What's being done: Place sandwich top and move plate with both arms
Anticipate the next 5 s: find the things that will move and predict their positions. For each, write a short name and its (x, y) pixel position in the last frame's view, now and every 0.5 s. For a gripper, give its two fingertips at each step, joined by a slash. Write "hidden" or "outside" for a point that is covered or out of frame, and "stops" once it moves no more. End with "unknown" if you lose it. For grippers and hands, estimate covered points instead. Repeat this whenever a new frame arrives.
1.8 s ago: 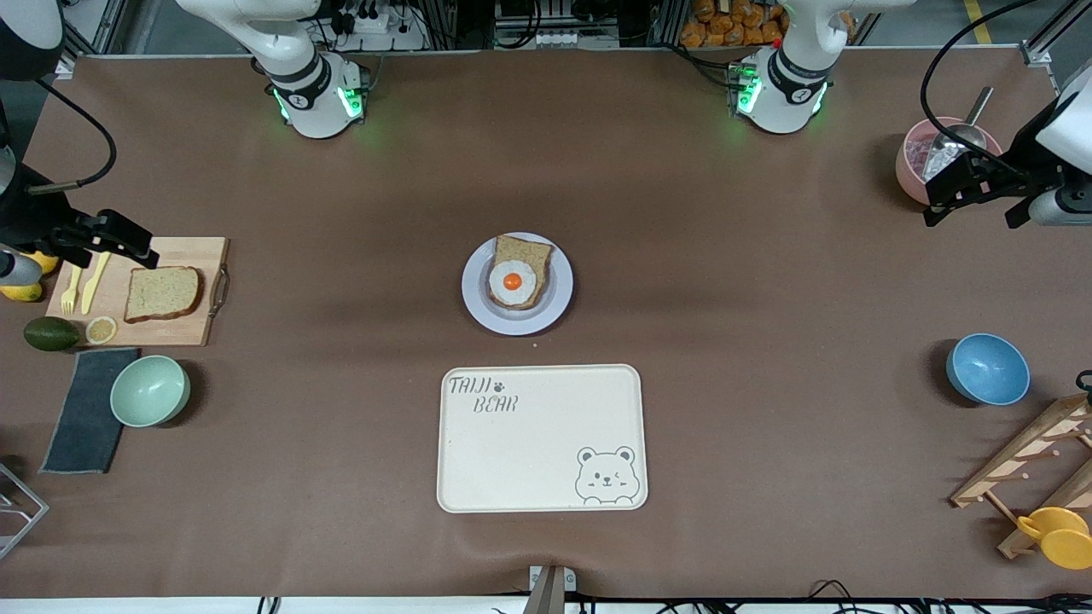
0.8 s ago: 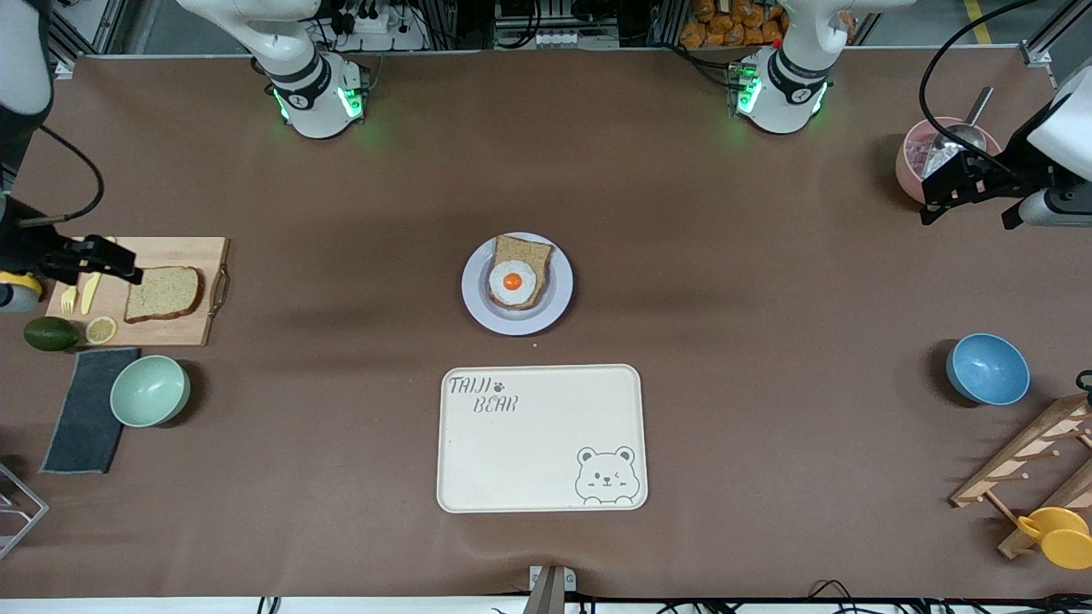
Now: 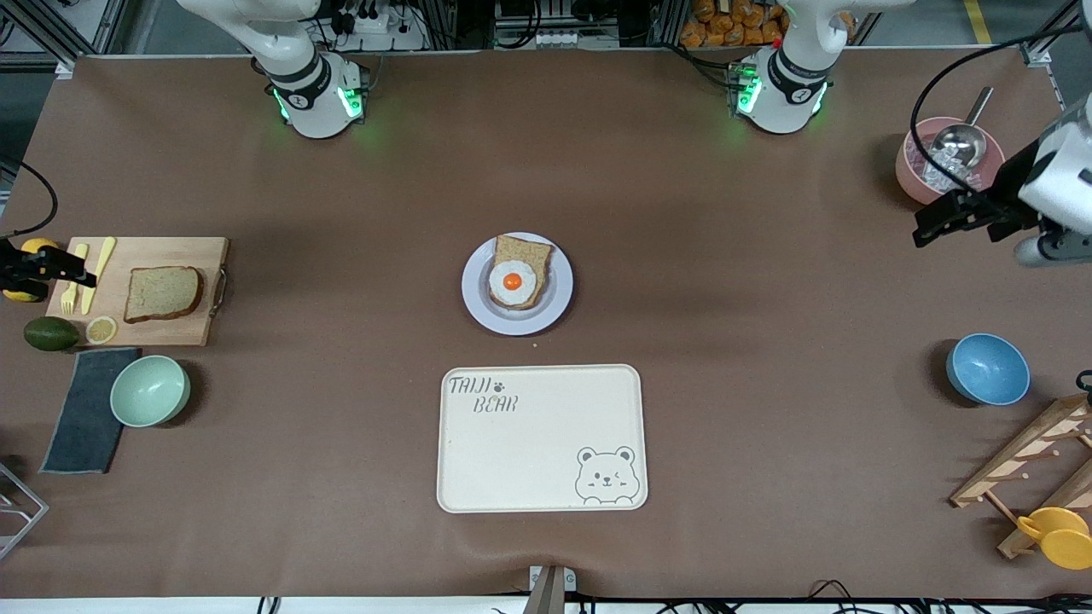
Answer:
plain bread slice: (164, 293) (164, 293) (164, 293) (164, 293) (164, 293) (168, 295) (184, 299) (233, 310) (285, 322) (369, 315) (441, 294)
robot's left gripper: (920, 240)/(988, 235) (864, 277)/(920, 271) (809, 307)/(853, 299) (810, 317)/(850, 306) stops
robot's right gripper: (47, 291)/(93, 282) (64, 307)/(102, 293) (99, 310)/(127, 298) (119, 308)/(144, 297) (134, 305)/(144, 300) (133, 308)/(141, 303) (142, 314)/(145, 312) (175, 311)/(177, 310) (250, 334)/(252, 333) (358, 330)/(361, 330) (428, 298)/(431, 299)

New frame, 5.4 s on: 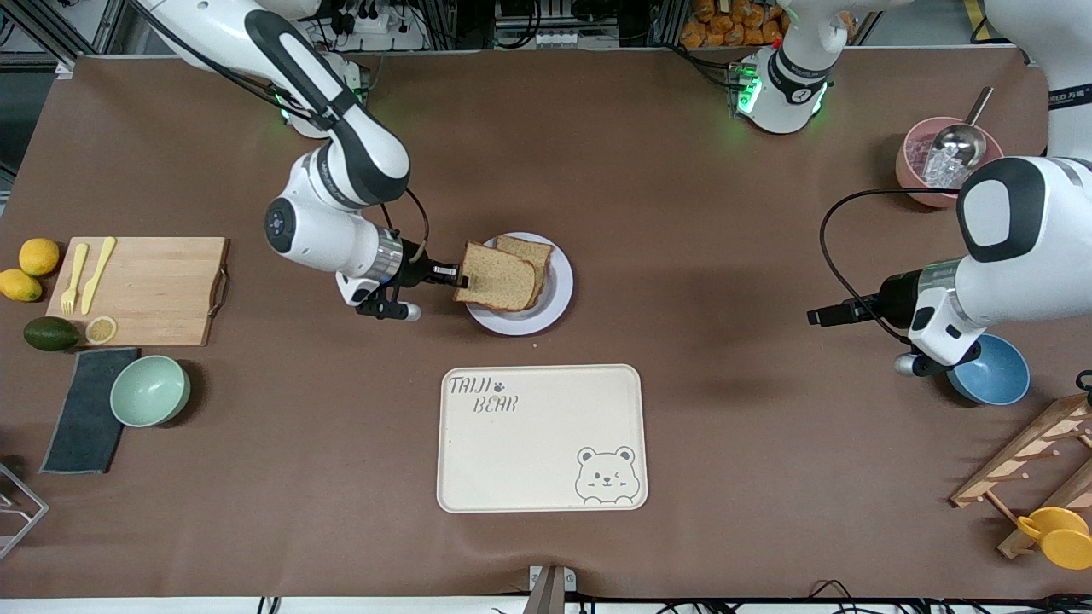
robot's left gripper: (811, 319)/(852, 308) (811, 319)/(851, 308) (789, 318)/(827, 312) (701, 301)/(731, 304) (630, 287)/(661, 289) (597, 282)/(625, 287) (579, 284)/(605, 292) (559, 282)/(582, 290) (551, 285)/(574, 292) stops
robot's right gripper: (462, 281)/(465, 282) (472, 280)/(475, 280) (473, 278)/(483, 280) (455, 283)/(487, 289) (376, 314)/(410, 326) (267, 336)/(303, 346) (172, 339)/(220, 344) (81, 309)/(142, 308) (53, 279)/(120, 279) (67, 276)/(136, 277) (54, 277)/(125, 278)

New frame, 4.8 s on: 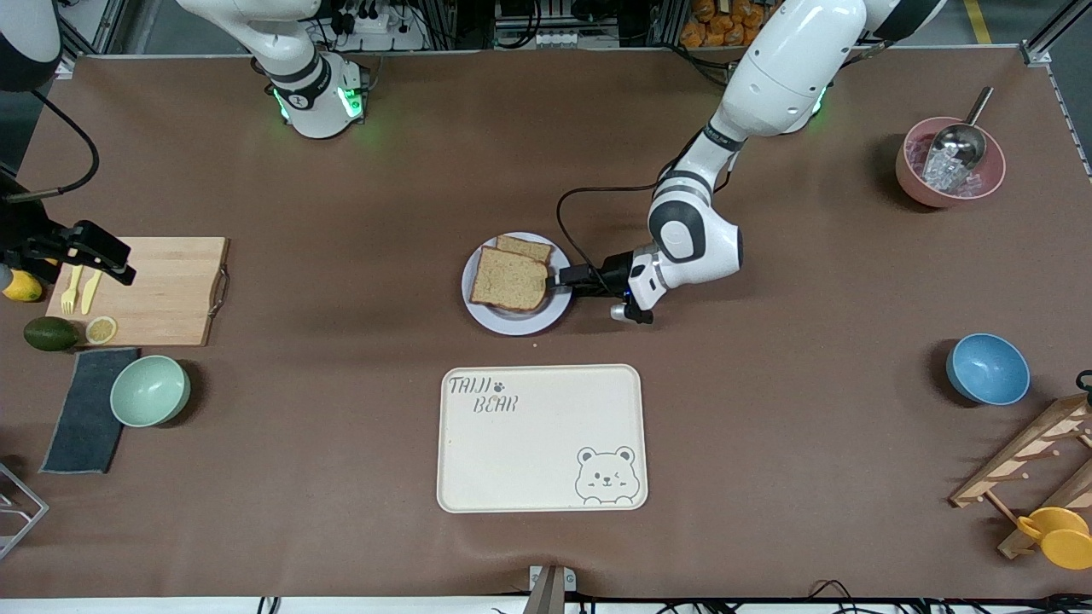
plain bread slice: (510, 280) (510, 281) (508, 298) (508, 309) (505, 302) (512, 316) (530, 362) (534, 400) (541, 433) (543, 449) (541, 452)
pale round plate: (517, 283) (517, 283) (513, 284) (513, 289) (511, 285) (516, 300) (531, 343) (532, 378) (538, 411) (541, 427) (539, 430)
bread slice with fried egg: (519, 273) (518, 273) (514, 274) (512, 279) (509, 274) (514, 287) (527, 329) (527, 362) (532, 393) (534, 408) (532, 411)
robot's left gripper: (546, 285)/(568, 292) (549, 292)/(559, 296) (549, 291)/(551, 292) (551, 294)/(553, 295) (549, 289)/(551, 290) (556, 300)/(558, 301) (571, 342)/(573, 343) (569, 372)/(571, 372) (580, 402)/(582, 401) (579, 413)/(581, 412) (577, 418)/(592, 417)

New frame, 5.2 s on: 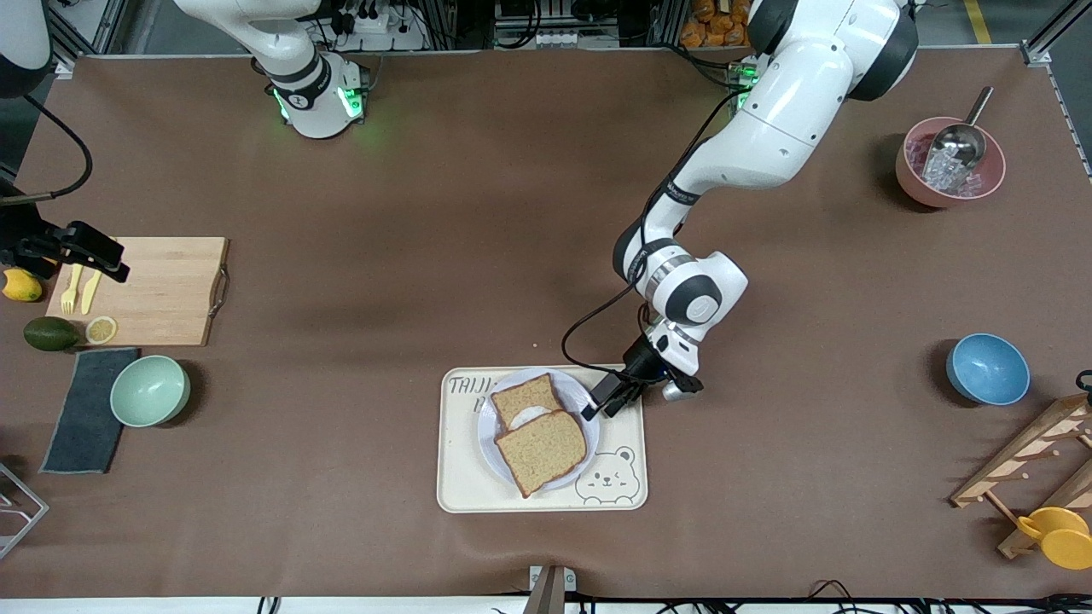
robot's left gripper: (586, 419)/(606, 415) (605, 419)/(629, 411) (646, 435)/(672, 425) (737, 462)/(773, 453) (780, 454)/(824, 452) (800, 433)/(843, 438) (818, 400)/(866, 403) (851, 344)/(909, 347) (872, 321)/(936, 322) (883, 248)/(955, 254) (872, 220)/(945, 225)

